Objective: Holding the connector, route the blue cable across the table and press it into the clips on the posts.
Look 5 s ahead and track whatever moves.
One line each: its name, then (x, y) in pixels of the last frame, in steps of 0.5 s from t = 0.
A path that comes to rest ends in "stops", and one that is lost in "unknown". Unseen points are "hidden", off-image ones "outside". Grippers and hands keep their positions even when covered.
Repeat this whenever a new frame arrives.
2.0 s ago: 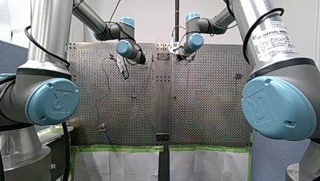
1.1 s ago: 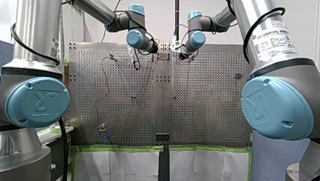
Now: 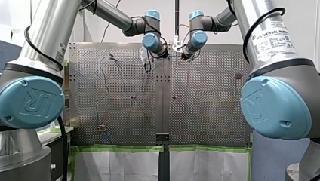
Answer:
blue cable with connector: (130, 85) (130, 85) (130, 85) (130, 85) (130, 85) (130, 86) (130, 87) (131, 89) (131, 90) stops
robot's left gripper: (165, 52) (166, 57) (165, 58) (165, 60) (165, 61) (165, 68) (166, 76) (166, 84) (167, 98) (168, 95) (168, 101)
robot's right gripper: (183, 56) (183, 56) (183, 57) (183, 56) (183, 58) (183, 62) (183, 70) (184, 78) (184, 86) (189, 102) (191, 98)

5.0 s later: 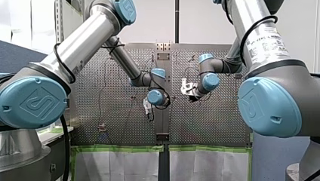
robot's left gripper: (168, 101) (168, 98) (165, 100) (165, 97) (166, 98) (168, 93) (177, 90) (185, 93) (187, 92) (187, 98) (189, 92)
robot's right gripper: (191, 98) (195, 96) (200, 96) (203, 95) (203, 95) (202, 93) (200, 94) (202, 93) (205, 91) stops

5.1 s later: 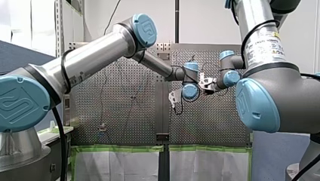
blue cable with connector: (137, 91) (137, 91) (138, 89) (139, 88) (139, 86) (140, 85) stops
robot's left gripper: (189, 93) (190, 92) (187, 94) (186, 91) (186, 82) (186, 73) (184, 55) stops
robot's right gripper: (205, 91) (206, 91) (205, 91) (205, 80) (206, 63) (206, 53) stops

